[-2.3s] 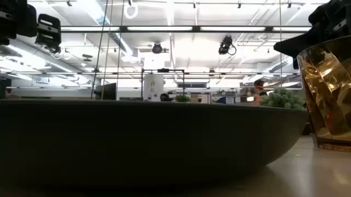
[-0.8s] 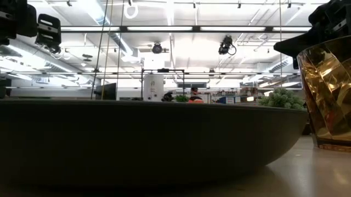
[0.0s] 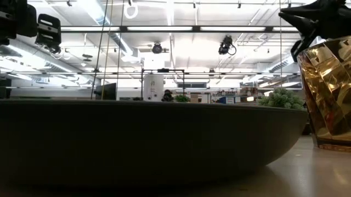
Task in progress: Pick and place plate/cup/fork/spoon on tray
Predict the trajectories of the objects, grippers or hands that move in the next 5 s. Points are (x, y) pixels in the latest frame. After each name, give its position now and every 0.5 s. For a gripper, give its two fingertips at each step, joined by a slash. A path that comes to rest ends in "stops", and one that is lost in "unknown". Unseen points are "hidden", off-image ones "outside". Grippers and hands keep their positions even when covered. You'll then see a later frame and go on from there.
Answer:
amber faceted cup: (336, 94) (336, 94) (336, 94) (336, 94) (336, 94) (334, 94) (326, 77) (296, 78) (256, 96) (245, 107) (245, 110)
robot's right gripper: (279, 10)/(278, 13) (298, 13)/(298, 13) (308, 13)/(307, 14) (308, 26)/(294, 37) (311, 60)/(295, 66) (310, 77)/(302, 79) (309, 65)/(308, 66) (255, 69)/(255, 69) (243, 90)/(243, 90) (248, 103)/(249, 103) (249, 104)/(250, 104)

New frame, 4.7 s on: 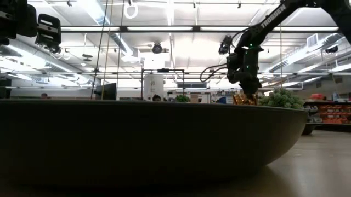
dark grey-green plate: (134, 142) (134, 142) (134, 142) (134, 142) (134, 142) (134, 142) (134, 142) (134, 142) (136, 140) (138, 137) (140, 135)
robot's right gripper: (248, 103)/(249, 104) (247, 98)/(249, 100) (232, 71)/(235, 74) (211, 63)/(212, 72) (221, 88)/(222, 100) (222, 96)/(226, 108) (239, 85)/(245, 100) (227, 79)/(236, 91) (239, 113)/(249, 118) (235, 114)/(245, 122) (232, 126)/(238, 130)

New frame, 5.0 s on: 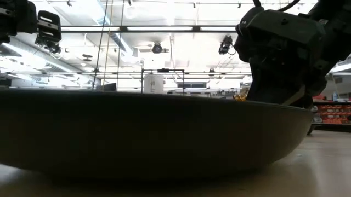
dark grey-green plate: (140, 135) (175, 99) (189, 103) (215, 56) (222, 97) (238, 113) (242, 117) (243, 120) stops
robot's right gripper: (232, 126)/(238, 130) (226, 127)/(226, 127) (208, 76)/(208, 76) (204, 68)/(204, 68) (201, 91)/(201, 91) (211, 106)/(211, 106) (213, 109)/(212, 109) (208, 104)/(203, 103) (179, 84)/(179, 84) (179, 55)/(179, 57) (190, 65)/(189, 68)

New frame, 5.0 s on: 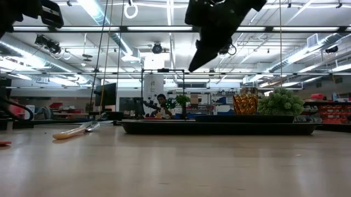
robot's left gripper: outside outside (82, 11)/(79, 4) (85, 15)/(81, 7) (101, 20)/(99, 12) (113, 39)/(114, 32) (104, 74)/(109, 68) (53, 92)/(60, 91) (3, 108)/outside outside outside
robot's right gripper: (190, 65)/(189, 68) (221, 4)/(217, 13) outside outside outside outside/(274, 2) outside/(274, 3) outside/(274, 4) outside/(273, 4) outside/(270, 4) outside/(267, 6)

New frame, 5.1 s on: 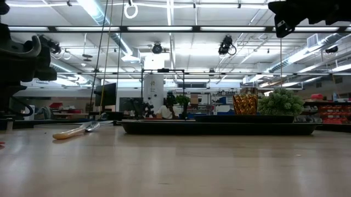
red-handled fork: (1, 143) (2, 142) (36, 122) (114, 74) (166, 84) (170, 120) (168, 124) stops
robot's left gripper: outside outside outside (110, 78)/(110, 79) (163, 86)/(163, 86) (170, 117)/(170, 118) (169, 126)/(167, 127) (175, 118)/(167, 121) (171, 94)/(172, 95) (122, 93)/(125, 96) (77, 103)/(81, 105)
robot's right gripper: outside/(266, 4) outside/(264, 8) outside/(263, 8) outside/(261, 4) outside outside outside/(255, 2) outside/(255, 2) outside outside outside

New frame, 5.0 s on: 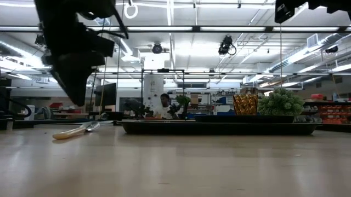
orange-handled spoon: (77, 131) (77, 131) (77, 131) (83, 121) (89, 111) (116, 100) (146, 100) (149, 114) (147, 122) (148, 124) (148, 125)
robot's left gripper: (77, 103)/(81, 105) (69, 121)/(83, 120) (71, 133)/(83, 134) (63, 133)/(65, 134) (63, 117)/(66, 117) (123, 100)/(126, 98) (153, 100)/(155, 98) (150, 117)/(153, 115) (146, 125)/(151, 123) (142, 119)/(149, 116) (135, 85)/(140, 81)
robot's right gripper: outside outside outside outside outside outside outside outside outside outside outside/(273, 2)

